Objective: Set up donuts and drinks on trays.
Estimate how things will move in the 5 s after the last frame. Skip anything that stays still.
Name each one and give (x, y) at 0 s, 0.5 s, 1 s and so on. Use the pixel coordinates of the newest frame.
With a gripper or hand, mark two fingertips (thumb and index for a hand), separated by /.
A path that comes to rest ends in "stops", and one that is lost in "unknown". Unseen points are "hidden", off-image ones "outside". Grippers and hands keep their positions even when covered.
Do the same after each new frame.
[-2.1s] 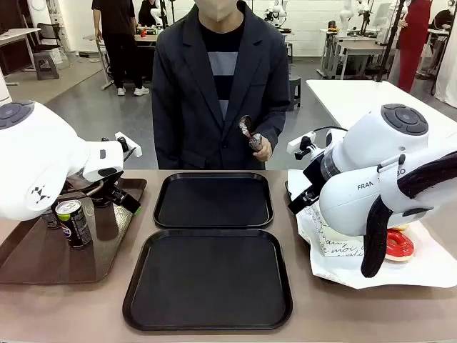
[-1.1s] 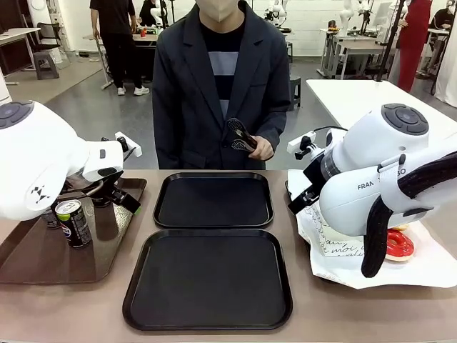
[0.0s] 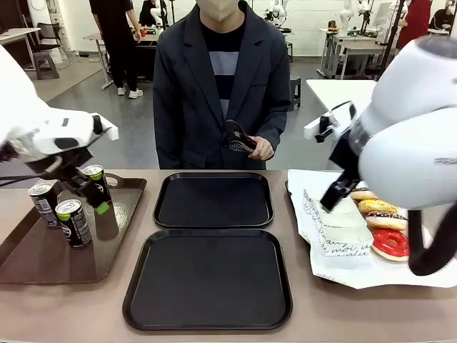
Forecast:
chocolate glazed donut: (368, 194) (368, 194) (368, 194) (368, 194) (368, 194) (368, 194) (368, 194) (367, 194) (365, 193) (364, 172) (355, 151)
metal tongs: (243, 139) (243, 139) (243, 140) (243, 141) (243, 141) (273, 143) (310, 144) (373, 151) (394, 160) (389, 150) (355, 148)
hand on the left: outside outside outside outside outside outside outside outside outside (201, 167)/(197, 170) (273, 169)/(276, 176)
hand on the right: (249, 137)/(248, 156) (249, 137)/(248, 156) (249, 138)/(249, 156) (250, 139)/(250, 157) (251, 139)/(251, 157) (279, 139)/(280, 156) (313, 139)/(318, 154) (369, 144)/(384, 156) (391, 153)/(401, 168) (386, 144)/(398, 154) (344, 146)/(354, 156)
robot's left gripper: (102, 211)/(79, 192) (90, 212)/(67, 193) (83, 187)/(66, 187) (16, 146)/(19, 173) outside outside stops
robot's right gripper: (354, 188)/(329, 210) (369, 189)/(343, 212) (400, 192)/(380, 187) outside outside outside stops

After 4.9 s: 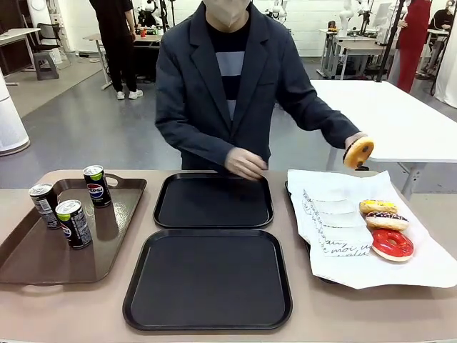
chocolate glazed donut: (358, 152) (341, 146) (333, 139) (264, 123) (212, 144) (208, 150) (213, 159) (236, 187) (248, 203) stops
white paper holder with script: (326, 199) (326, 199) (295, 183) (211, 161) (209, 161) (209, 161) (216, 169) (236, 196) (246, 210) stops
metal tongs: (358, 149) (340, 145) (331, 141) (280, 132) (250, 142) (249, 135) (259, 133) (268, 132) (265, 130) (257, 131) (252, 131)
hand on the left: (265, 164)/(267, 169) (306, 187)/(311, 202) (279, 167)/(284, 178) (198, 149)/(197, 161) (197, 148)/(195, 159) (195, 147)/(194, 158) (200, 155)/(200, 165) (220, 181)/(220, 193) (224, 187)/(218, 199) outside outside
hand on the right: (348, 146)/(358, 156) (328, 146)/(338, 154) (323, 141)/(332, 151) (287, 131)/(287, 144) (256, 134)/(253, 145) (255, 131)/(254, 145) (257, 131)/(259, 148) (259, 131)/(262, 148) (256, 130)/(259, 147) (249, 132)/(252, 149) (244, 132)/(247, 150)
robot's left gripper: outside outside (13, 129)/outside (61, 166)/(25, 170) (82, 185)/(46, 184) (80, 182)/(44, 182) (84, 197)/(48, 197) (86, 209)/(48, 209) (91, 215)/(54, 215) (79, 221)/(69, 221) (83, 220)/(63, 220)

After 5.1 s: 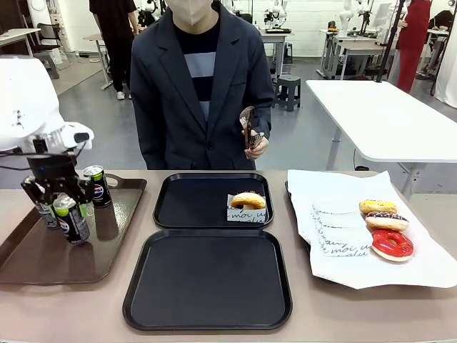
black Pepsi can: (71, 219) (44, 169) (48, 173) (74, 172) (138, 166) (165, 179) (101, 212) (89, 216) (104, 207) (134, 191) (165, 179)
yellow glazed donut: (378, 208) (378, 208) (378, 208) (378, 208) (375, 203) (363, 181) (347, 159) (323, 138) (280, 126) (212, 128) (212, 149)
white paper holder with script: (334, 212) (334, 212) (334, 212) (334, 212) (334, 212) (334, 212) (334, 212) (286, 181) (237, 157) (204, 155) (214, 158)
metal tongs: (251, 131) (266, 134) (342, 152) (408, 171) (410, 178) (390, 162) (362, 152) (338, 144) (303, 137) (248, 131) (249, 136)
hand on the left: outside outside outside outside (202, 165)/(195, 169) (245, 163)/(246, 168) (303, 187)/(306, 197) (270, 164)/(272, 176) (224, 142)/(224, 155) (195, 140)/(191, 152) (201, 143)/(199, 153)
hand on the right: (243, 132)/(246, 151) (259, 136)/(264, 154) (343, 143)/(355, 159) (407, 159)/(420, 176) (410, 167)/(418, 184) (387, 155)/(399, 165) (364, 146)/(373, 157) (345, 140)/(347, 152) (312, 135)/(310, 145) (256, 130)/(253, 137) (258, 131)/(258, 141)
robot's left gripper: (83, 216)/(60, 216) (58, 165)/(31, 165) (58, 168)/(31, 168) (83, 168)/(58, 167) (154, 161)/(133, 159) (187, 174)/(168, 171) (108, 209)/(90, 202) (94, 216)/(77, 209) (109, 206)/(92, 200) (143, 189)/(126, 184) (173, 178)/(156, 173)

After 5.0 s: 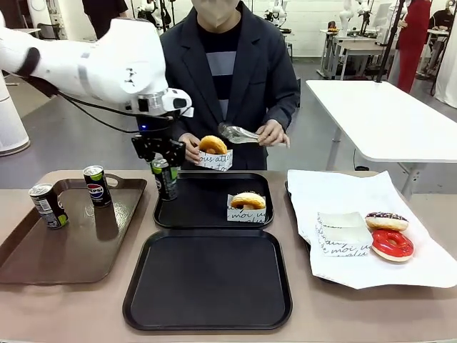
black Pepsi can: (165, 179) (164, 194) (93, 214) (100, 204) (128, 187) (150, 188) (172, 190) (189, 191) stops
yellow glazed donut: (212, 149) (232, 163) (250, 255) (253, 282) (253, 293) stops
white paper holder with script: (214, 158) (236, 175) (248, 267) (251, 292) (251, 302) stops
metal tongs: (249, 136) (267, 131) (278, 134) (276, 133) (271, 131) (265, 129) (259, 127) (265, 128) (316, 140) (371, 159) (417, 180)
hand on the left: (201, 143)/(199, 153) (218, 159)/(218, 171) (228, 242)/(226, 261) (215, 213)/(212, 227) (196, 156)/(192, 162) outside outside outside outside outside outside
hand on the right: (258, 131)/(258, 141) (268, 136)/(270, 149) (276, 134)/(279, 151) (272, 134)/(276, 150) (266, 134)/(270, 149) (259, 132)/(265, 147) (252, 130)/(259, 146) (258, 130)/(267, 145) (313, 137)/(327, 150) (371, 150)/(384, 164) (417, 165)/(429, 183)
robot's left gripper: (173, 178)/(156, 173) (175, 191)/(159, 186) (89, 218)/(73, 209) (98, 213)/(82, 204) (137, 186)/(119, 179) (179, 179)/(162, 174) (198, 187)/(181, 182) (201, 187)/(180, 181) (200, 177)/(172, 170) (192, 175)/(162, 168) (185, 176)/(155, 171)

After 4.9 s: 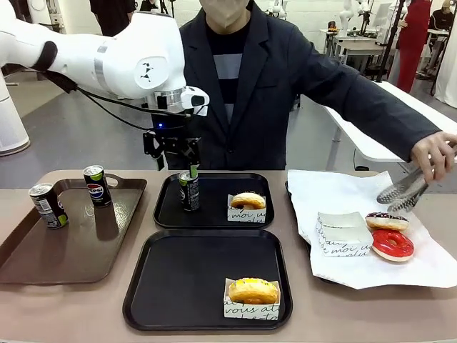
black Pepsi can: (49, 206) (49, 206) (49, 206) (49, 206) (49, 206) (49, 206) (49, 206) (49, 206) (49, 206) (51, 206) (37, 193)
chocolate donut with sprinkles: (387, 221) (386, 218) (370, 193) (343, 152) (323, 150) (324, 143) (327, 137) (320, 131) (279, 121) (222, 114) (211, 142)
white paper holder with script: (341, 225) (341, 225) (341, 225) (341, 225) (341, 225) (341, 225) (333, 216) (297, 170) (237, 147) (207, 149) (210, 152)
metal tongs: (416, 179) (418, 184) (391, 172) (344, 150) (323, 153) (320, 151) (321, 146) (317, 142) (288, 135) (249, 126) (248, 134)
hand on the left: outside outside outside outside (203, 164)/(198, 167) (276, 160)/(279, 167) (313, 195)/(320, 208) (280, 157)/(282, 172) (227, 135)/(226, 148) (196, 135)/(193, 145) (198, 136)/(197, 145)
hand on the right: (418, 163)/(429, 182) (416, 172)/(427, 190) (385, 166)/(395, 181) (334, 152)/(345, 161) (316, 157)/(322, 166) (313, 155)/(318, 164) (312, 150)/(316, 161) (311, 149)/(313, 160) (286, 139)/(290, 149) (261, 126)/(258, 134) (252, 130)/(255, 137)
robot's left gripper: (193, 176)/(163, 170) (109, 183)/(74, 183) (80, 188)/(43, 190) (80, 188)/(44, 190) (60, 182)/(24, 184) (61, 186)/(27, 188) (66, 197)/(33, 198) (64, 198)/(31, 198) (63, 200)/(38, 200) (62, 199)/(42, 199) (52, 186)/(29, 184)

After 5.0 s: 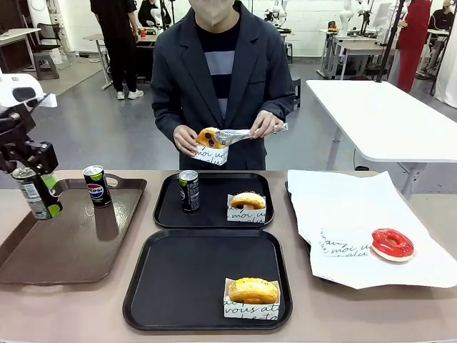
black Pepsi can: (37, 193) (26, 199) (38, 200) (84, 204) (30, 216) (16, 221) (92, 214) (138, 216) (153, 224) (168, 232) (174, 237)
chocolate donut with sprinkles: (211, 142) (210, 137) (212, 139) (230, 203) (244, 240) (250, 255) stops
white paper holder with script: (210, 152) (210, 146) (216, 149) (234, 216) (245, 250) (250, 263) stops
metal tongs: (248, 134) (256, 122) (272, 130) (281, 131) (282, 132) (278, 132) (267, 130) (282, 140) (314, 159) (347, 177) (367, 195)
hand on the left: (198, 136)/(197, 145) (196, 134)/(196, 142) (197, 138)/(200, 147) (211, 197)/(214, 216) (219, 226)/(219, 248) (171, 175)/(168, 184) outside outside outside outside outside
hand on the right: (252, 130)/(255, 137) (264, 129)/(261, 139) (263, 133)/(269, 147) (271, 135)/(276, 149) (272, 135)/(277, 148) (267, 134)/(273, 148) (257, 133)/(263, 147) (270, 140)/(278, 152) (300, 154)/(310, 162) (331, 168)/(342, 172) (347, 181)/(362, 181)
robot's left gripper: (52, 186)/(29, 184) (40, 191)/(15, 189) (45, 191)/(20, 189) (95, 200)/(76, 191) (39, 209)/(21, 199) (24, 216)/(6, 204) (95, 210)/(79, 197) (172, 216)/(157, 204) (185, 231)/(171, 219) (183, 235)/(169, 222) (183, 236)/(169, 223)

